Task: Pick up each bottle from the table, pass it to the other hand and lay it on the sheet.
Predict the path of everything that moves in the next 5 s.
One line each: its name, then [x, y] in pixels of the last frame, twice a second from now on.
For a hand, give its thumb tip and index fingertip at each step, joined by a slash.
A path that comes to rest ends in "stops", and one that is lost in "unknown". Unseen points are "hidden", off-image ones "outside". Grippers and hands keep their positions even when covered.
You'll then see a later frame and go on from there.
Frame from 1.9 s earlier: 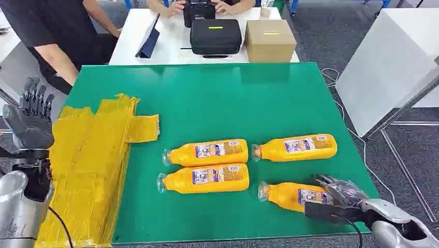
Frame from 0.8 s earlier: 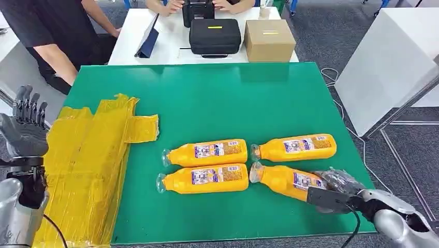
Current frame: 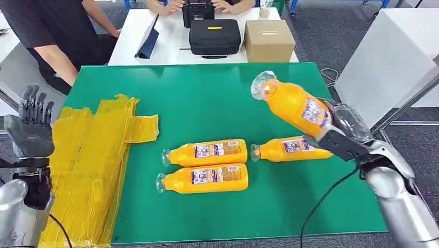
orange detergent bottle: [296, 108] [180, 60] [140, 61] [122, 63] [116, 70] [105, 77] [95, 80] [91, 82] [93, 81] [97, 88] [60, 92]
left robot hand: [8, 117]/[28, 87] [77, 95]/[71, 63] [104, 91]/[84, 63] [116, 89]/[89, 63] [121, 84]/[99, 51] [122, 82]/[102, 46] [117, 83]/[100, 55] [114, 84]/[100, 60] [118, 86]/[104, 61] [121, 92]/[104, 66] [89, 97]/[60, 67]
right robot hand: [305, 138]/[318, 100] [195, 101]/[210, 62] [164, 102]/[175, 61] [151, 104]/[159, 61] [144, 112]/[153, 72] [137, 117]/[143, 78] [133, 119]/[136, 79] [132, 119]/[133, 79] [132, 121]/[130, 73] [134, 126]/[139, 83] [232, 96]/[234, 66]
human hand (person in black shirt) on the right: [121, 29]/[119, 37] [119, 29]/[117, 36] [118, 29]/[117, 36] [118, 29]/[117, 36] [118, 29]/[117, 36] [119, 29]/[117, 36] [121, 20]/[120, 28] [114, 14]/[121, 22] [117, 16]/[126, 25] [112, 14]/[115, 21] [108, 36]/[104, 45]
human hand (person at white desk) on the left: [181, 1]/[185, 1] [179, 1]/[182, 1] [179, 1]/[182, 1] [180, 2]/[184, 5] [181, 4]/[188, 11] [182, 6]/[191, 13] stops
human hand (person at white desk) on the right: [216, 1]/[211, 1] [215, 1]/[211, 1] [215, 1]/[211, 1] [216, 2]/[210, 7] [215, 3]/[206, 11] stops

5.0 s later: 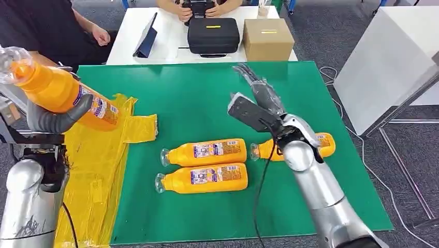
orange detergent bottle: [60, 92] [67, 105] [74, 118] [111, 138] [112, 150] [107, 153] stops
left robot hand: [89, 97]/[60, 67] [87, 111]/[71, 82] [86, 125]/[82, 96] [128, 147]/[130, 122] [128, 158]/[131, 134] [124, 161]/[126, 136] [125, 161]/[122, 130] [124, 161]/[119, 130] [118, 155]/[113, 127] [56, 144]/[59, 110] [8, 145]/[19, 102]
right robot hand: [232, 96]/[234, 66] [251, 117]/[251, 87] [270, 138]/[268, 108] [270, 149]/[269, 120] [273, 152]/[270, 123] [274, 159]/[270, 129] [281, 165]/[273, 135] [305, 140]/[289, 113] [307, 139]/[292, 111] [291, 170]/[286, 134] [280, 188]/[280, 151]
human hand (person in black shirt) on the right: [108, 36]/[104, 45] [115, 30]/[111, 39] [121, 24]/[119, 32] stops

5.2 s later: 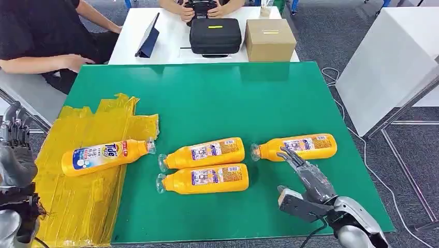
orange detergent bottle: [106, 156] [106, 155] [106, 153] [107, 109] [108, 64] [115, 53] [123, 50] stops
left robot hand: [2, 149]/[16, 103] [0, 153]/[9, 104] [0, 149]/[14, 99] [0, 155]/[8, 108] [0, 160]/[2, 117] [0, 153]/[5, 107] [0, 144]/[10, 93] [0, 141]/[9, 90] [0, 126]/[8, 73] [0, 103]/[7, 48] [0, 114]/[8, 61]
right robot hand: [279, 188]/[278, 153] [288, 176]/[294, 139] [318, 162]/[325, 127] [320, 158]/[323, 125] [321, 154]/[321, 124] [325, 159]/[326, 128] [331, 165]/[332, 134] [331, 151]/[332, 121] [331, 145]/[328, 111] [332, 144]/[322, 104] [328, 147]/[313, 109]
human hand (person in black shirt) on the left: [93, 62]/[88, 70] [80, 96]/[87, 107] [95, 140]/[89, 152] [98, 104]/[100, 117] [100, 68]/[112, 82] [107, 60]/[119, 72] [115, 60]/[126, 68] [116, 61]/[127, 69] [105, 51]/[112, 54] [87, 35]/[89, 29] outside

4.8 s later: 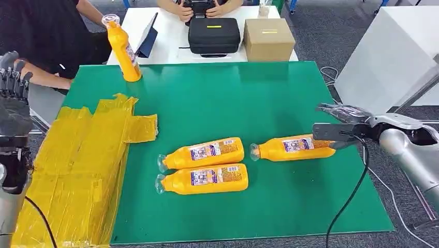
orange detergent bottle: [296, 148] [296, 148] [296, 148] [298, 149] [303, 158] [294, 158] [288, 156] [290, 151] [309, 137] [319, 127] [320, 127]
left robot hand: [0, 106]/[11, 53] [0, 127]/[3, 74] [0, 127]/[4, 74] [0, 116]/[1, 62] [0, 113]/[3, 58] [0, 115]/[3, 61] [0, 114]/[4, 60] [0, 109]/[6, 58] [0, 102]/[3, 49] stops
right robot hand: [331, 147]/[318, 108] [323, 147]/[307, 111] [324, 158]/[309, 123] [334, 169]/[316, 134] [338, 178]/[320, 143] [322, 175]/[309, 143] [317, 172]/[306, 141] [318, 167]/[310, 136] [340, 154]/[335, 123] [351, 141]/[350, 112] [352, 141]/[350, 112]
human hand (person in black shirt) on the left: outside outside outside outside outside outside [103, 55]/[107, 63] [85, 12]/[88, 17] [93, 3]/[96, 8] outside outside
human hand (person in black shirt) on the right: outside outside outside outside outside outside outside [110, 42]/[108, 54] outside [62, 53]/[58, 60] [63, 53]/[59, 60]

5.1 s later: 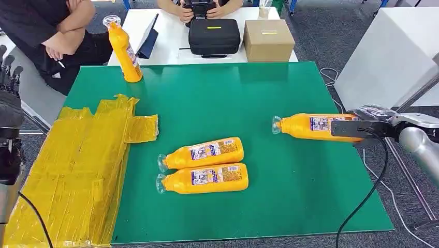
orange detergent bottle: [320, 127] [240, 67] [231, 64] [193, 54] [143, 47] [125, 50] [111, 49] [99, 50] [92, 60] [86, 67] [86, 68]
left robot hand: [0, 99]/[3, 47] [0, 89]/[19, 53] [0, 88]/[23, 53] [14, 75]/[40, 45] [38, 65]/[69, 39] [53, 62]/[79, 37] [70, 58]/[85, 36] [87, 56]/[89, 36] [105, 62]/[89, 40] [106, 68]/[91, 42] [107, 68]/[93, 42]
right robot hand: [353, 141]/[350, 112] [265, 99]/[273, 61] [256, 95]/[265, 57] [221, 95]/[231, 54] [178, 95]/[189, 52] [162, 99]/[176, 57] [149, 100]/[167, 60] [137, 104]/[157, 64] [129, 116]/[145, 76] [126, 123]/[141, 82] [128, 124]/[141, 82]

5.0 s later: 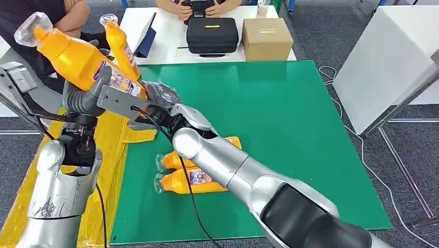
orange detergent bottle: [86, 68] [86, 69] [86, 70] [80, 81] [70, 100] [60, 119] [75, 136] [91, 154] [102, 155] [112, 157] [115, 157]
left robot hand: [107, 68]/[93, 42] [107, 68]/[93, 43] [106, 69]/[91, 42] [98, 84]/[87, 53] [88, 107]/[82, 73] [77, 130]/[77, 93] [91, 147]/[94, 115] [104, 164]/[111, 136] [118, 164]/[122, 137] [131, 163]/[132, 137] [134, 163]/[134, 136]
right robot hand: [128, 124]/[141, 82] [129, 125]/[141, 82] [131, 123]/[145, 79] [152, 109]/[162, 70] [185, 87]/[189, 57] [218, 65]/[215, 43] [221, 79]/[218, 57] [224, 92]/[220, 70] [231, 110]/[228, 86] [238, 128]/[236, 101] [244, 143]/[242, 114]
human hand (person in black shirt) on the left: outside outside outside outside outside outside outside outside outside [84, 29]/[89, 26] [78, 40]/[82, 47]
human hand (person in black shirt) on the right: outside outside outside outside outside [58, 53]/[55, 59] [58, 53]/[55, 59] [58, 53]/[54, 59] [54, 48]/[51, 54] [50, 42]/[48, 49] [71, 40]/[66, 47]
human hand (person at white desk) on the left: [182, 4]/[191, 9] [182, 4]/[191, 9] [183, 4]/[192, 9] [183, 3]/[192, 8] [184, 2]/[191, 6] [184, 1]/[190, 4] stops
human hand (person at white desk) on the right: [215, 4]/[205, 10] [215, 4]/[205, 10] [215, 4]/[205, 10] [215, 3]/[206, 8] [215, 2]/[208, 6] [215, 1]/[209, 4] stops

